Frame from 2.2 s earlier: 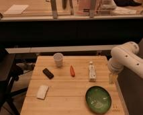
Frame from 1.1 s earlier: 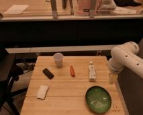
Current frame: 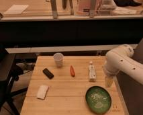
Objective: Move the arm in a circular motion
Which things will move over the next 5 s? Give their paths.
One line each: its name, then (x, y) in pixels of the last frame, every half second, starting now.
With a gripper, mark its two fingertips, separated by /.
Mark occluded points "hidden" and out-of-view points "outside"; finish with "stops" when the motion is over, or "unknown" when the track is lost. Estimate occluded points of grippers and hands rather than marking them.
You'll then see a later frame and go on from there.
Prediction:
robot's right gripper: (107, 86)/(102, 69) (102, 87)/(97, 70) (94, 88)/(88, 71) (83, 87)/(77, 70) (77, 83)/(71, 67) (75, 80)/(69, 65) (75, 77)/(69, 63) (77, 75)/(71, 61) (81, 75)/(76, 60) (85, 75)/(80, 61) (87, 76)/(83, 62)

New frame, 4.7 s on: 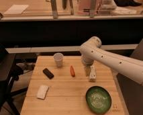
robot's right gripper: (86, 75)/(82, 61) (88, 77)/(84, 62) (89, 78)/(84, 63) (89, 78)/(84, 63) (88, 78)/(83, 64) (87, 79)/(82, 64) (87, 78)/(82, 64) (87, 78)/(83, 64) (88, 78)/(83, 64) stops

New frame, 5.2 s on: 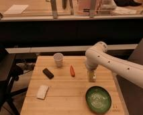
robot's right gripper: (89, 79)/(84, 64) (88, 80)/(83, 65) (87, 80)/(81, 65) (86, 80)/(80, 65) (86, 79)/(81, 65) (87, 79)/(82, 65) (87, 79)/(82, 65) (88, 80)/(82, 65) (88, 80)/(82, 66) (88, 80)/(82, 66) (87, 81)/(80, 66)

